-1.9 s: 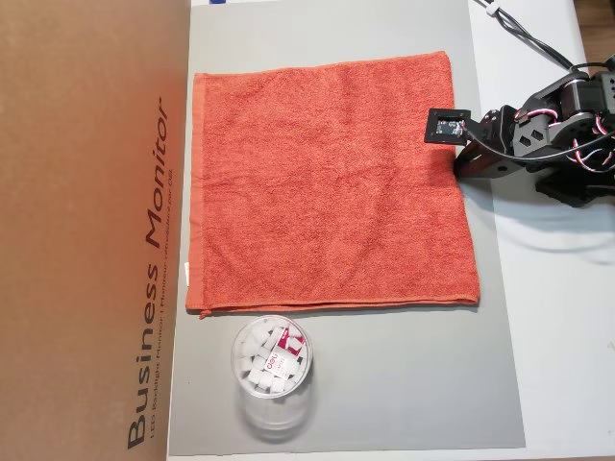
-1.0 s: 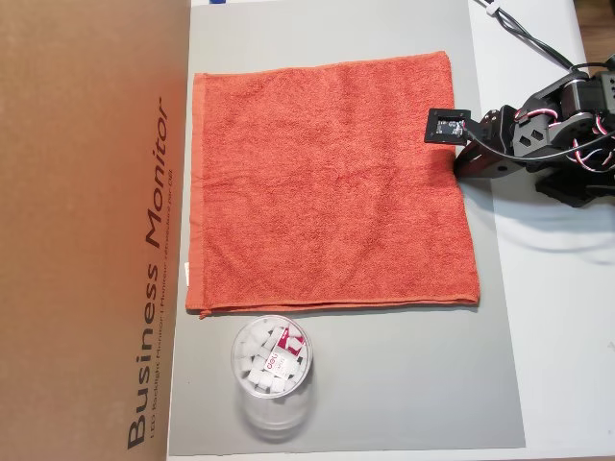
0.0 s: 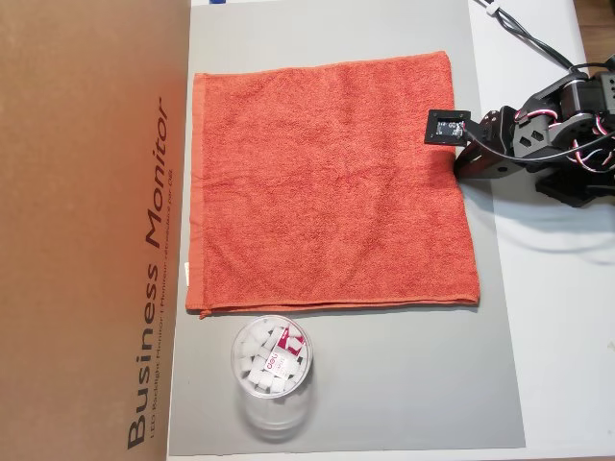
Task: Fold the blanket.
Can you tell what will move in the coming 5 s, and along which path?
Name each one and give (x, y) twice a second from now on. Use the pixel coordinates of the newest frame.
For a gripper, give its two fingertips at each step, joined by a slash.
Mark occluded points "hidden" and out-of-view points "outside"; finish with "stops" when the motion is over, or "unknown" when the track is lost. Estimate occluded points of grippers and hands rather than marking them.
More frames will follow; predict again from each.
gripper: (452, 174)/(453, 172) (462, 173)/(462, 171) (450, 161)/(450, 160) (485, 140)/(485, 138) (484, 97)/(485, 95) (484, 44)/(487, 42) outside (467, 8)/(489, 1) (445, 23)/(465, 15) (444, 43)/(464, 35) (432, 57)/(450, 48)

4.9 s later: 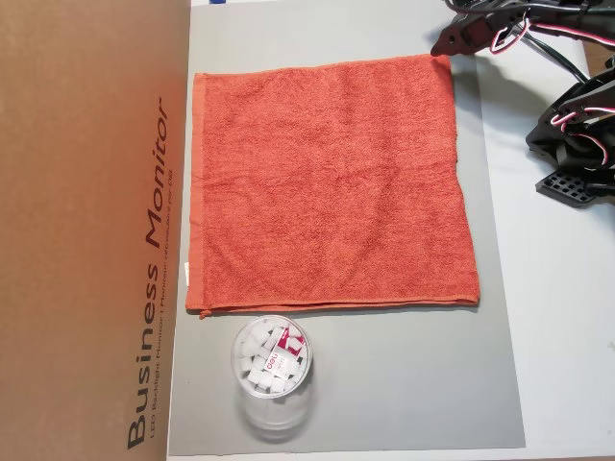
gripper: (433, 52)/(451, 44) (434, 68)/(453, 58) (435, 71)/(450, 62) (425, 71)/(439, 64) (426, 72)/(432, 69) (427, 73)/(428, 72) (425, 56)/(426, 56) (418, 26)/(420, 25) (402, 25)/(403, 24) (385, 26)/(386, 24) (355, 21)/(356, 20)

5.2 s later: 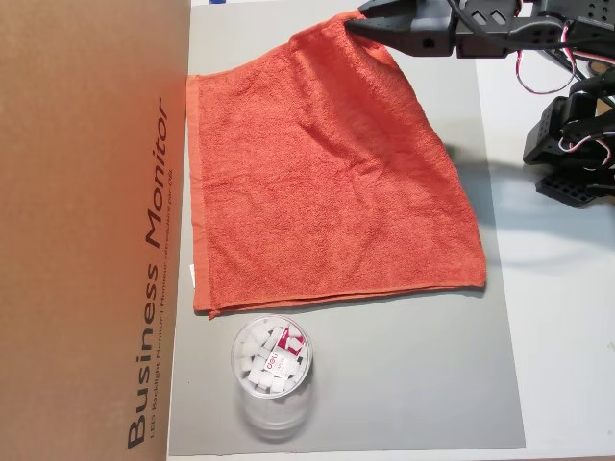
orange-red towel: (321, 178) (310, 186) (298, 204) (291, 216) (290, 223) stops
gripper: (342, 24)/(342, 23) (311, 51)/(311, 50) (271, 96)/(271, 94) (252, 168)/(251, 166) (236, 217)/(236, 215) (229, 246)/(228, 244) (223, 275)/(222, 274) (218, 284)/(217, 283) (224, 288)/(223, 287) (225, 300)/(218, 284) (232, 308)/(224, 289)

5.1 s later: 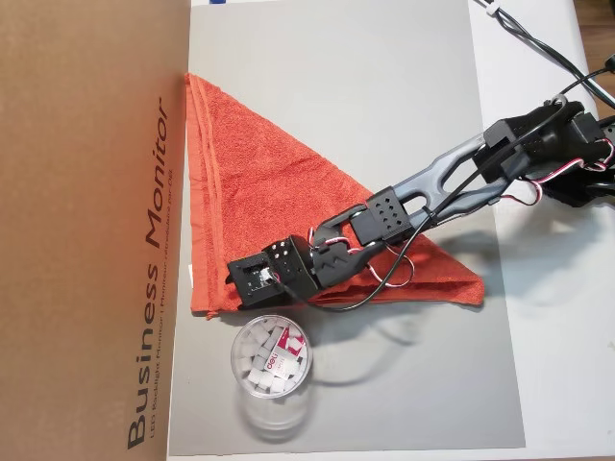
gripper: (233, 307)/(224, 288) (233, 284)/(224, 263) (260, 251)/(250, 228) (301, 196)/(292, 172) (344, 183)/(335, 158) (388, 191)/(374, 173) (440, 200)/(422, 191) (478, 223)/(450, 219) (496, 233)/(468, 236) (479, 250)/(451, 255) (478, 268)/(451, 275)

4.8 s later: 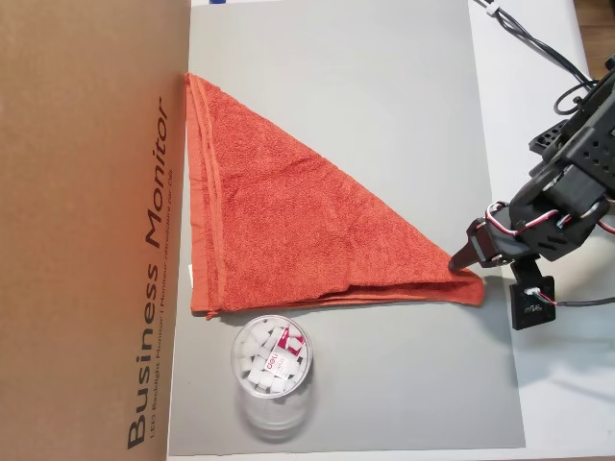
orange-red towel: (289, 226) (289, 226) (289, 226) (289, 226) (289, 226) (289, 226) (288, 227) (290, 225) (288, 223) (280, 217) (269, 206)
gripper: (480, 263)/(453, 270) (473, 271)/(447, 278) (467, 276)/(449, 281) (464, 278)/(459, 279) (459, 283)/(455, 284) (458, 284)/(456, 284) (450, 290)/(449, 290) (450, 270)/(449, 270) (436, 255)/(434, 254) (402, 222)/(401, 221) (361, 166)/(361, 164)

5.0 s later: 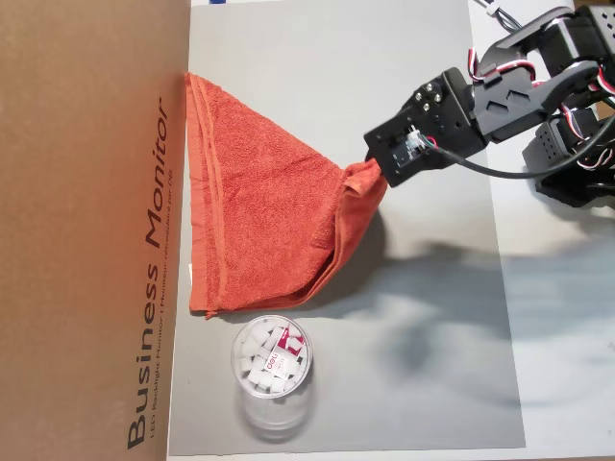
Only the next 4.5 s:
orange-red towel: (269, 206) (258, 183) (258, 162) (257, 152) (254, 142) (250, 139) (249, 142) stops
gripper: (361, 166)/(361, 164) (307, 90)/(307, 89) (276, 36)/(276, 35) (254, 9)/(254, 8) (242, 6)/(242, 5) (228, 9)/(228, 8) (222, 14)/(222, 13) (208, 29)/(208, 29) (199, 24)/(199, 23) (213, 26)/(213, 25)

